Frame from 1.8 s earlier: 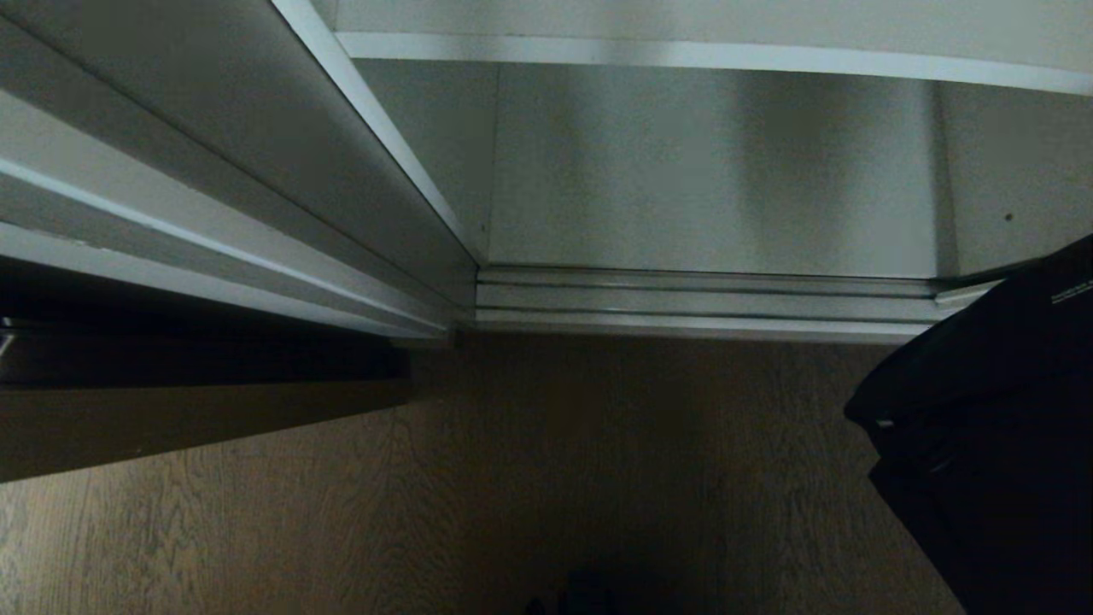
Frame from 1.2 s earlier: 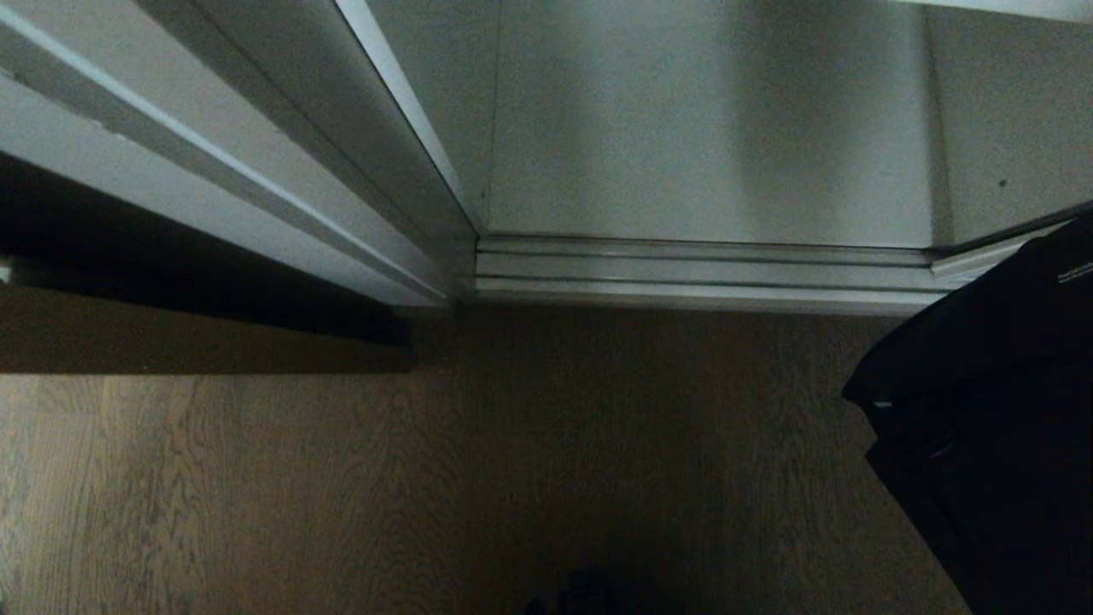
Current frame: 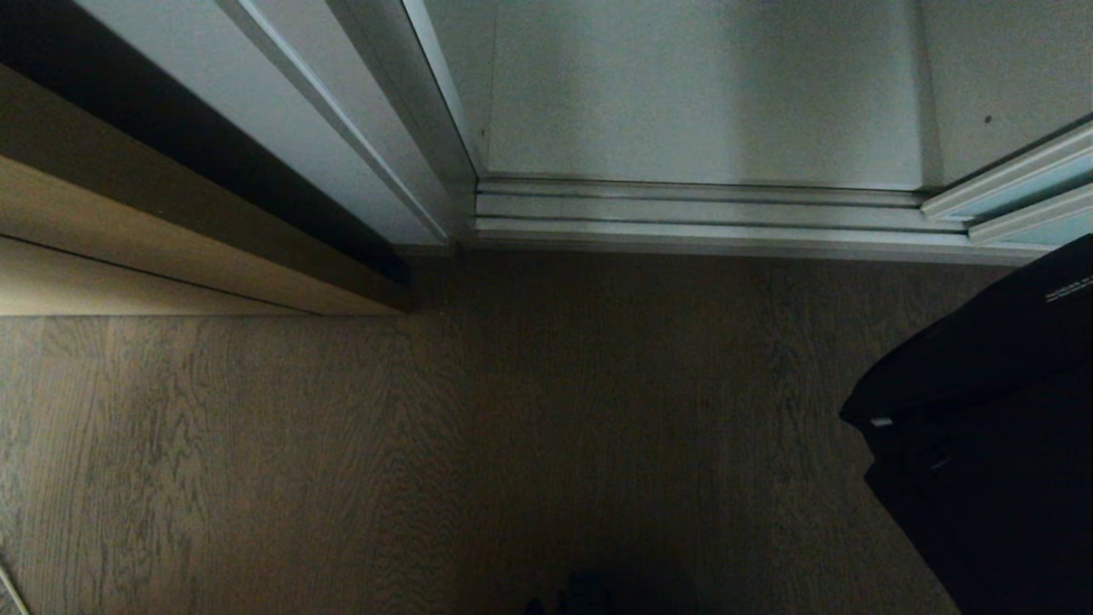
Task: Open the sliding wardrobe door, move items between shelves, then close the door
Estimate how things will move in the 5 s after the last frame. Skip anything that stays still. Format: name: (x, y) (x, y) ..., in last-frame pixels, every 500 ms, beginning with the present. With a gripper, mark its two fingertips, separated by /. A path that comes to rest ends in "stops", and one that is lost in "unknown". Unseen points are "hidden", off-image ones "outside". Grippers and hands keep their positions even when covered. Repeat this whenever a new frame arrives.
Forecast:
black fabric bag: (1002, 429) (1001, 430) (1004, 449) (1006, 459) (1006, 472) (1007, 487) (1007, 502) (1009, 516) (1012, 528) (1015, 540) (1014, 542)
light blue sliding door: (1050, 224) (1047, 230) (1037, 250) (1028, 270) (1021, 285) (1016, 293) (1011, 302) (1007, 310) (1007, 319) (1006, 327) (1010, 366)

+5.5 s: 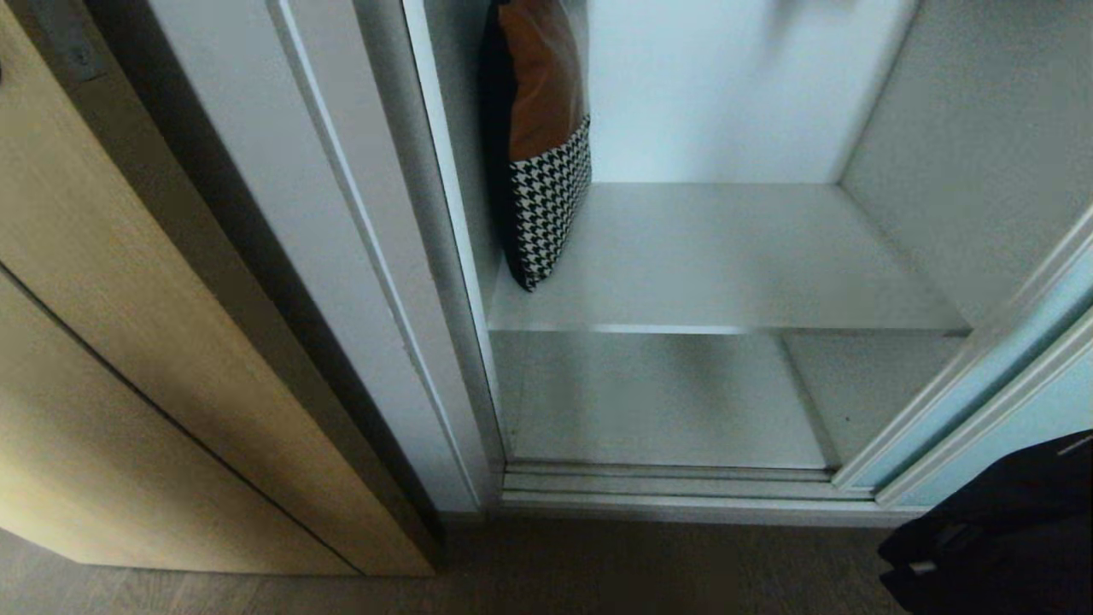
black fabric bag: (1011, 536) (1009, 534) (1006, 511) (993, 413) (963, 317) (906, 227) (842, 190) (821, 212) (821, 221) (836, 231) (852, 253)
light blue sliding door: (1018, 434) (1037, 462) (1026, 466) stops
robot's right gripper: outside outside outside outside outside (1013, 81)/(1017, 81) (891, 107)/(894, 107) (855, 148)/(857, 148) (846, 179)/(884, 183) (884, 153)/(954, 156) (937, 121)/(1032, 123)

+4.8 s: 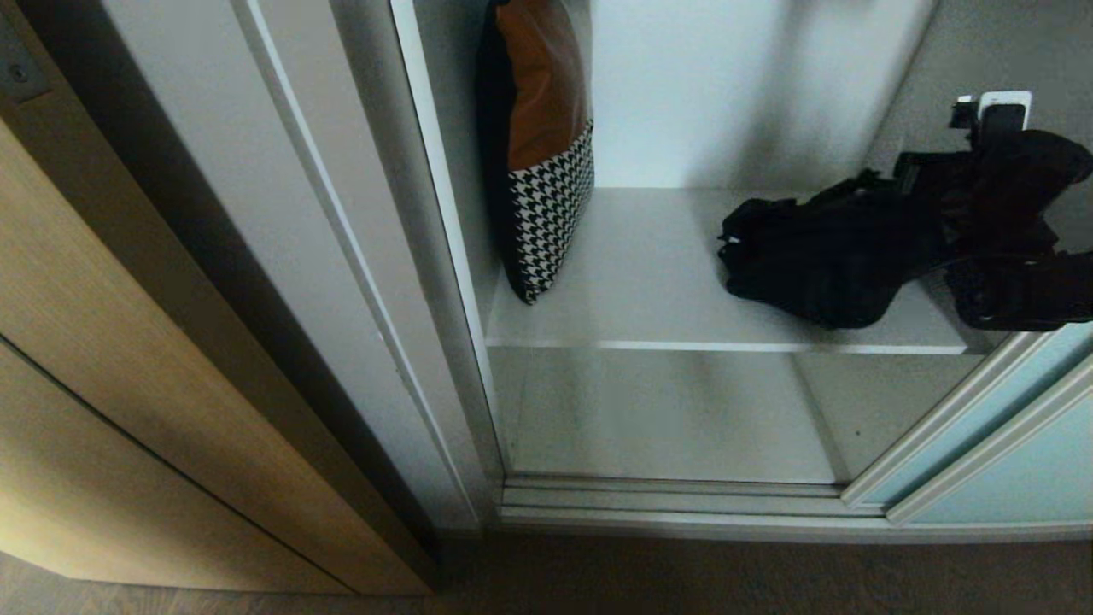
black fabric bag: (847, 246) (860, 264) (862, 268) (862, 268) (860, 266) (843, 251) stops
robot's right gripper: (917, 134)/(1002, 139) (963, 100)/(1073, 99) (960, 164)/(1012, 161) (943, 295)/(945, 295) (890, 313)/(892, 313) (853, 269)/(854, 269) (822, 266)/(824, 266) (835, 275)/(836, 276) (929, 273)/(931, 273) outside outside

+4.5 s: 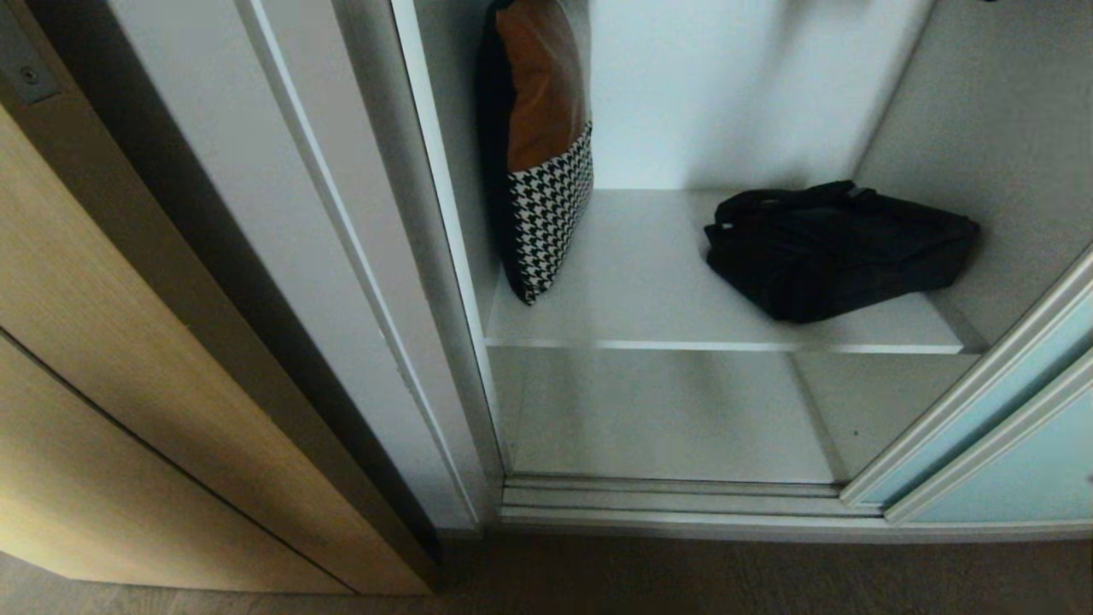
black fabric bag: (837, 248) (837, 248) (837, 248) (837, 248) (826, 250) (787, 252) (730, 254) (702, 256) (690, 239) (686, 229) (685, 224)
light blue sliding door: (1026, 466) (1026, 466) (1026, 466) (1026, 466) (1022, 464) (1011, 450) (996, 429) (988, 417) (984, 371) (981, 337) (980, 321)

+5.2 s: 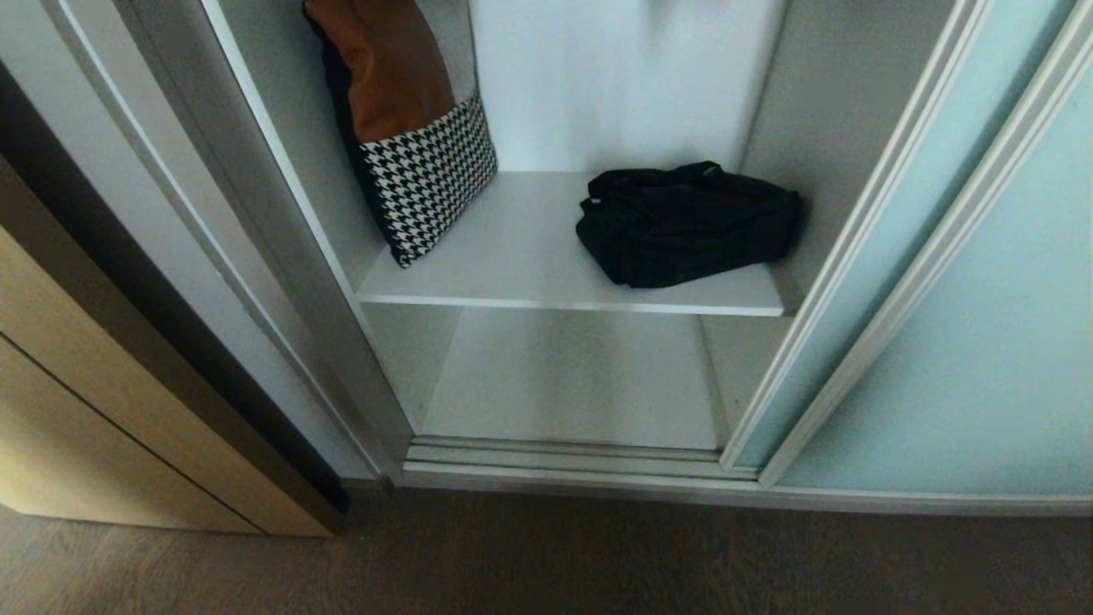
light blue sliding door: (980, 321) (980, 321) (980, 321) (980, 321) (980, 321) (980, 321) (980, 321) (979, 320) (979, 319) (975, 311) (967, 298)
robot's right gripper: outside outside outside outside outside (1052, 245)/(1053, 246) (1019, 245)/(1019, 246) (996, 249)/(996, 251) (977, 250)/(978, 251) (942, 259)/(943, 260) (910, 257)/(911, 258)

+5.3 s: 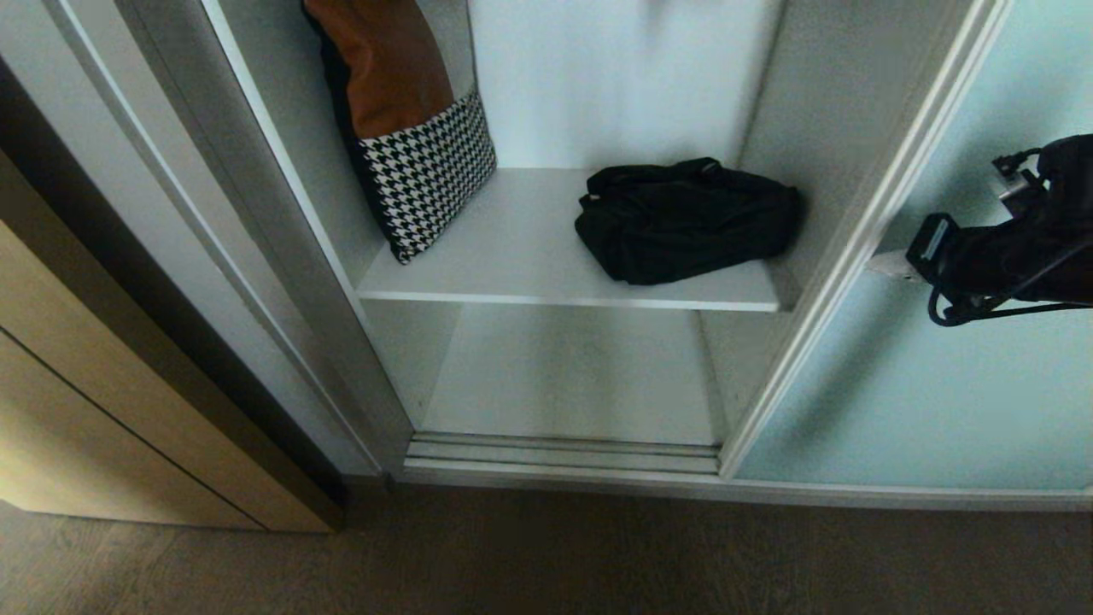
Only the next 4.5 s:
light blue sliding door: (956, 284) (912, 261) (841, 244) (785, 232) (736, 223) (682, 216) (635, 211) (610, 208) (620, 208) (626, 210)
robot's right gripper: (856, 249)/(857, 250) (738, 238)/(738, 239) (801, 218)/(802, 219) outside outside outside outside (1010, 220)/(1011, 222) (958, 231)/(959, 232) (989, 227)/(989, 228)

